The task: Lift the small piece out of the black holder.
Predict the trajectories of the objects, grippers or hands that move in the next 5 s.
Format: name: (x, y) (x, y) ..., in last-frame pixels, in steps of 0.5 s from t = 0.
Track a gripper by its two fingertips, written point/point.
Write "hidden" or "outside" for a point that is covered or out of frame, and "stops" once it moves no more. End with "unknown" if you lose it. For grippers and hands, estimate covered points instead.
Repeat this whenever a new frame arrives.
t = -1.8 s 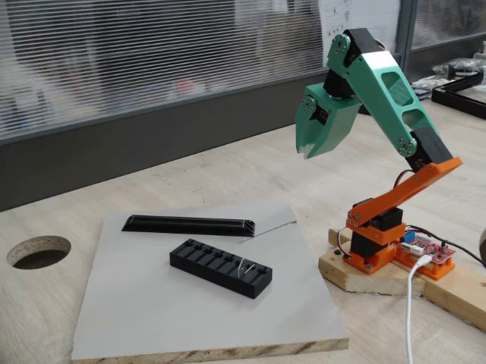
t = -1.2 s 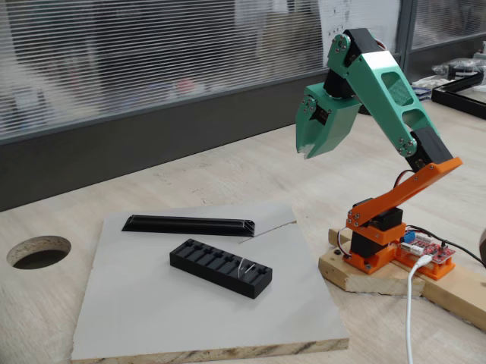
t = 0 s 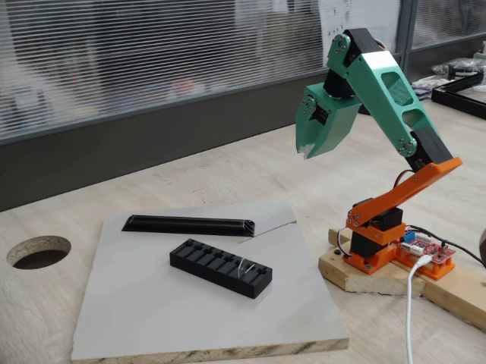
gripper: (324, 162)/(321, 158) (309, 170)/(306, 166) (283, 197)/(279, 194) (230, 227)/(225, 223) (230, 239)/(225, 235) (252, 265)/(247, 261) (253, 266)/(239, 258) (250, 268)/(227, 254) (239, 280)/(217, 265) (241, 284)/(217, 269) (243, 286)/(218, 272)

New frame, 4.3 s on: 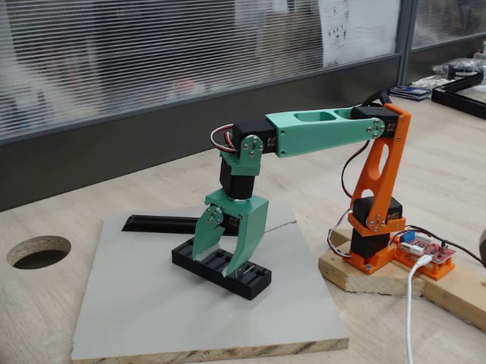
gripper: (239, 280)/(217, 265) (243, 286)/(218, 271) (245, 290)/(220, 275) (244, 293)/(219, 278) (239, 284)/(217, 269) (239, 284)/(217, 269) (240, 287)/(220, 272) (240, 287)/(221, 271) (240, 287)/(221, 271) (241, 288)/(222, 272) (244, 293)/(225, 278)

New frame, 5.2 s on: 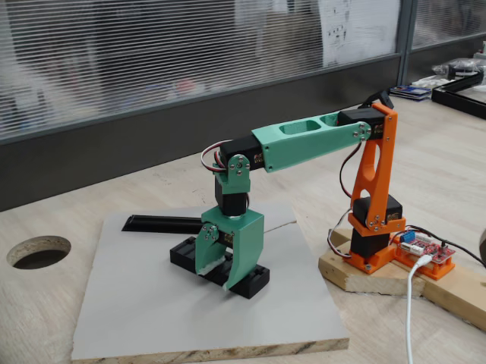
small metal piece: (242, 268) (242, 268) (242, 268) (242, 268) (242, 268) (243, 269) (244, 270) (238, 266) (232, 251) (212, 208) (195, 172)
gripper: (244, 293)/(225, 278) (241, 291)/(222, 275) (240, 289)/(221, 273) (240, 290)/(229, 280) (240, 289)/(231, 281) (239, 288)/(237, 287) (239, 288)/(239, 287) (233, 273)/(232, 272) (229, 260)/(228, 259) (207, 216)/(206, 215) (189, 175)/(188, 174)

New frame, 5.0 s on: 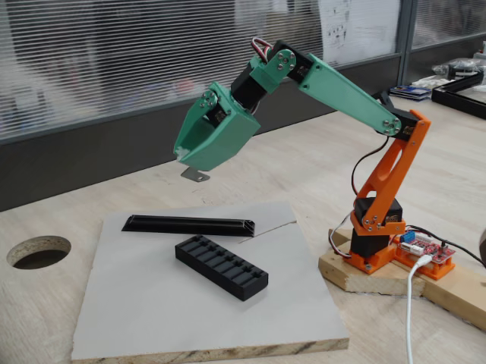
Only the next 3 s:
small metal piece: (195, 172) (193, 150) (192, 128) (191, 119) (192, 129) (192, 135) (193, 134)
gripper: (189, 175)/(188, 174) (180, 132)/(179, 131) (186, 113)/(186, 113) (186, 113)/(186, 112) (186, 113)/(186, 112) (187, 134)/(187, 134) (187, 134)/(187, 134)

